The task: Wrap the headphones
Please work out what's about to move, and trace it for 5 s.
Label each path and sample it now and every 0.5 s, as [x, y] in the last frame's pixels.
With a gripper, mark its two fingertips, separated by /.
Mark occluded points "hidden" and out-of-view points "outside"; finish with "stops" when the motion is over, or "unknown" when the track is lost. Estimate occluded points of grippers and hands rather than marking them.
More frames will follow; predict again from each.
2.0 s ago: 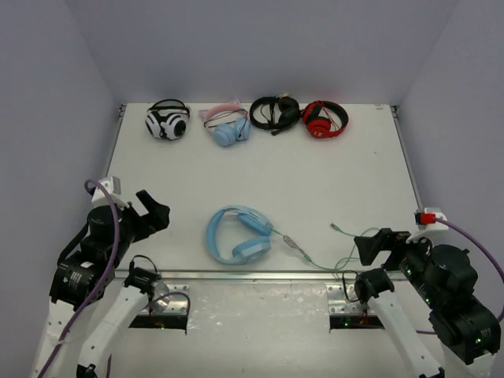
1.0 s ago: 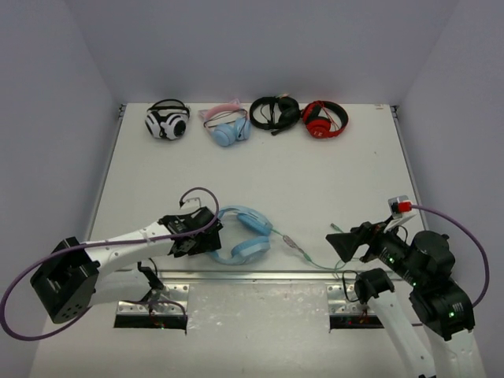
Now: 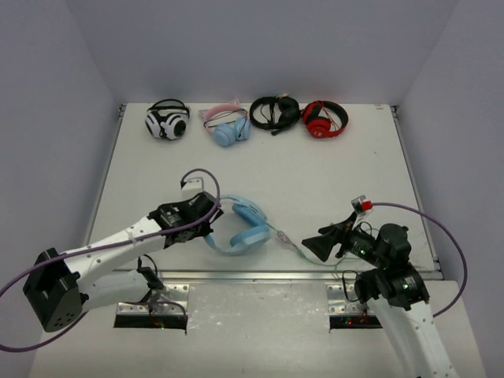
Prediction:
light blue headphones with green cable: [239, 227] [235, 201] [229, 186] [224, 173] [223, 164] [232, 198] [248, 213] [253, 227] stops
robot's left gripper: [201, 226]/[204, 225] [184, 186]/[187, 186] [174, 176]/[178, 176] [174, 171]/[177, 171] [170, 162]/[174, 162] [188, 183]/[191, 184] [211, 192]/[214, 194] [222, 203]/[225, 204] stops
robot's right gripper: [303, 240]/[317, 230] [291, 236]/[302, 227] [290, 222]/[307, 210] [283, 229]/[296, 217] [290, 221]/[291, 220] [318, 185]/[319, 185] [272, 203]/[272, 202] [256, 202]/[256, 201] [263, 184]/[264, 184] stops

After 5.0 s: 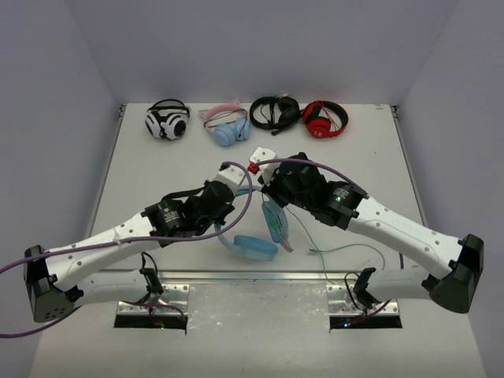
light blue headphones with green cable: [255, 225] [252, 221] [249, 218] [245, 214] [249, 211] [249, 217] [241, 194] [228, 149] [218, 138] [207, 114] [206, 120]
robot's left gripper: [222, 201]/[225, 203] [217, 199]/[220, 200] [213, 197]/[216, 198] [209, 195]/[213, 196] [209, 189]/[212, 190] [217, 193]/[220, 195] [211, 175]/[215, 176] [177, 140]/[181, 139] [169, 138]/[173, 136] [161, 129]/[165, 126] [156, 134]/[160, 131]
robot's right gripper: [267, 186]/[267, 185] [263, 186]/[263, 186] [264, 187]/[264, 186] [263, 184]/[264, 184] [278, 189]/[279, 188] [267, 191]/[279, 179] [249, 194]/[258, 178] [221, 202]/[223, 197] [216, 221]/[218, 213] [207, 250]/[207, 248] [220, 250]/[220, 249]

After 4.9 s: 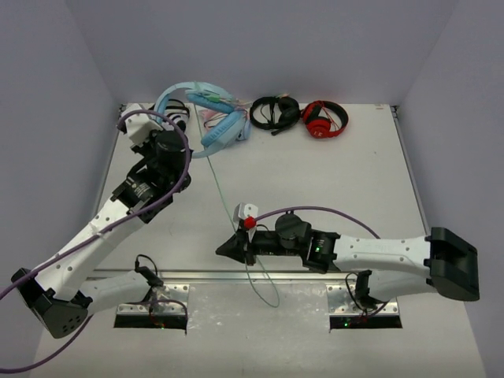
light blue headphones with green cable: [206, 118] [210, 131] [207, 137] [206, 137] [214, 148] [227, 177] [243, 191] [251, 187] [256, 186] [262, 192] [261, 194]
robot's left gripper: [156, 132]/[159, 129] [165, 146]/[168, 144] [162, 154]/[165, 151] [154, 151]/[157, 149] [169, 157]/[173, 155] [189, 179]/[192, 178] [201, 184]/[205, 183] [209, 179]/[213, 179] [211, 179]/[214, 179] [223, 180]/[227, 181] [221, 179]/[225, 179]
robot's right gripper: [216, 252]/[216, 251] [231, 252]/[232, 251] [231, 245]/[240, 228] [233, 235]/[234, 235] [234, 227]/[234, 227] [249, 192]/[249, 191] [249, 167]/[250, 166] [229, 166]/[230, 166] [257, 146]/[257, 145] [266, 145]/[266, 145] [272, 150]/[273, 150]

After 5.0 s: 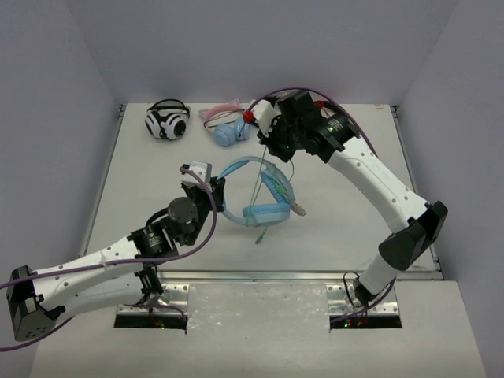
light blue headphones with green cable: [261, 194] [263, 205] [262, 193] [254, 186] [248, 168] [227, 131] [220, 99] [222, 147] [228, 181] [245, 201] [251, 203]
robot's left gripper: [221, 179]/[225, 179] [222, 179]/[226, 180] [217, 165]/[221, 167] [206, 162]/[210, 163] [197, 153]/[201, 153] [172, 132]/[176, 130] [169, 102]/[173, 100] [175, 140]/[179, 138] [189, 174]/[193, 173] [207, 190]/[210, 190] [211, 190]/[215, 190]
robot's right gripper: [272, 150]/[273, 150] [280, 153]/[287, 145] [262, 166]/[272, 151] [254, 167]/[255, 167] [236, 192]/[237, 188] [217, 214]/[218, 211] [221, 244]/[221, 244] [221, 239]/[221, 238] [250, 186]/[251, 186] [258, 160]/[258, 159] [264, 157]/[264, 156]

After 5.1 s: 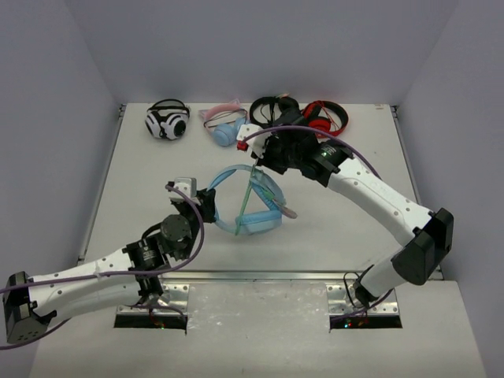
light blue headphones with green cable: [251, 202] [260, 197] [265, 178] [267, 169] [270, 191] [274, 203] [274, 206] [279, 199] [308, 179] [317, 162] [322, 164]
robot's left gripper: [210, 189]/[214, 189] [217, 178]/[221, 178] [231, 157]/[234, 158] [233, 145]/[236, 146] [252, 156]/[255, 158] [263, 173]/[265, 176] [264, 173]/[266, 175] [255, 157]/[268, 169] [215, 150]/[238, 158] [195, 193]/[218, 202] [201, 195]/[223, 206]
robot's right gripper: [265, 159]/[265, 158] [272, 169]/[276, 163] [282, 174]/[296, 161] [302, 177]/[323, 182] [320, 153]/[344, 159] [282, 178]/[304, 174] [291, 180]/[294, 179] [295, 177]/[297, 176] [329, 162]/[331, 162] [344, 152]/[345, 152] [341, 154]/[361, 149]

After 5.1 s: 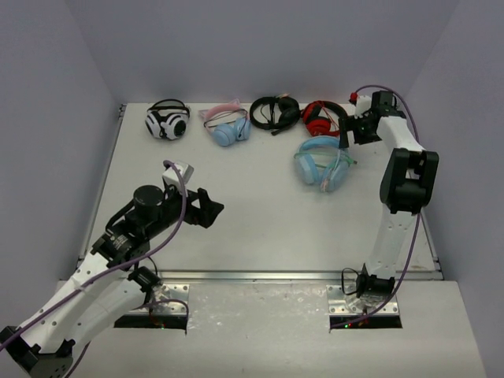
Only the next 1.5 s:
robot's left gripper: [201, 195]/[223, 206] [196, 193]/[221, 202] [157, 187]/[188, 181] [137, 187]/[169, 177]
robot's right gripper: [340, 147]/[362, 142] [334, 143]/[358, 143] [335, 156]/[363, 159] [350, 203]/[381, 203]

